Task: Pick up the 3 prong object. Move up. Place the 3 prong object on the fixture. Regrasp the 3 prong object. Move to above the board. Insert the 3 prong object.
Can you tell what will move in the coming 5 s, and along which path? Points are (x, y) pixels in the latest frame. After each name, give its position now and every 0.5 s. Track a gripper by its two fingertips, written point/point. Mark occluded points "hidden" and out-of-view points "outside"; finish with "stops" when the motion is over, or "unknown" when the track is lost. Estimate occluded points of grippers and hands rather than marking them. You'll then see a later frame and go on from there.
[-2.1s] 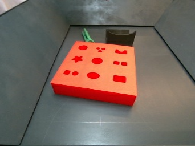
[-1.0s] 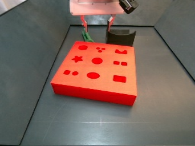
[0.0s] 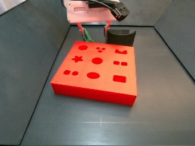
green three-prong object: (88, 37) (88, 37) (88, 37) (88, 37) (88, 37) (88, 37) (89, 37) (89, 37) (89, 37) (90, 32) (90, 22)
gripper: (105, 37)/(86, 38) (99, 38)/(81, 39) (100, 40)/(82, 42) (101, 43)/(84, 44) (101, 43)/(83, 45) (101, 45)/(84, 47) (95, 45)/(88, 46) (95, 45)/(87, 46) (95, 45)/(87, 45) (95, 39)/(87, 39) (96, 30)/(87, 31)

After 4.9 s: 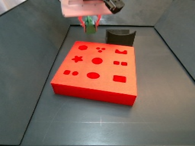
green three-prong object: (90, 24) (90, 14) (90, 4) hidden hidden hidden hidden (124, 3) (123, 5) (123, 7) (121, 17)
gripper: (96, 32)/(87, 33) (96, 21)/(87, 22) (96, 7)/(86, 8) outside outside outside (125, 5)/(115, 6) (131, 7)/(121, 7) (131, 6)/(121, 7) (131, 6)/(121, 6) (129, 15)/(119, 14)

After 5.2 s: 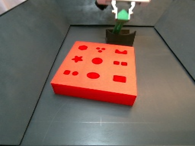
green three-prong object: (121, 21) (121, 25) (122, 29) (122, 32) stops
gripper: (128, 22)/(118, 21) (127, 28)/(118, 28) (132, 29)/(114, 28) (136, 17)/(115, 16) (140, 0)/outside outside outside outside outside outside outside

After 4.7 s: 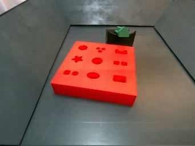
green three-prong object: (122, 32) (122, 32) (122, 32) (122, 32) (123, 31) (125, 28) (129, 19) (133, 8) hidden hidden hidden
gripper: outside outside outside (135, 13)/(115, 12) (133, 27)/(114, 27) (127, 34)/(118, 34) (132, 23)/(123, 22) (140, 6)/(129, 5) outside outside outside

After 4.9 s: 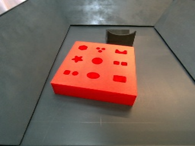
green three-prong object: hidden hidden hidden hidden (120, 0) (121, 2) (122, 9) (119, 14) (114, 15) (110, 18) (107, 22)
gripper: outside outside outside outside outside outside (132, 1)/(121, 2) (130, 5)/(122, 6) (122, 6)/(115, 8) (114, 13)/(106, 15) (113, 17)/(105, 20)

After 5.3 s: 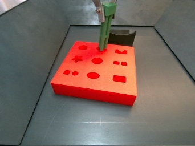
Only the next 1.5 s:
green three-prong object: (106, 25) (106, 26) (104, 26) (102, 38)
gripper: (112, 20)/(104, 22) (112, 20)/(104, 23) (109, 21)/(101, 24) (107, 32)/(99, 36)

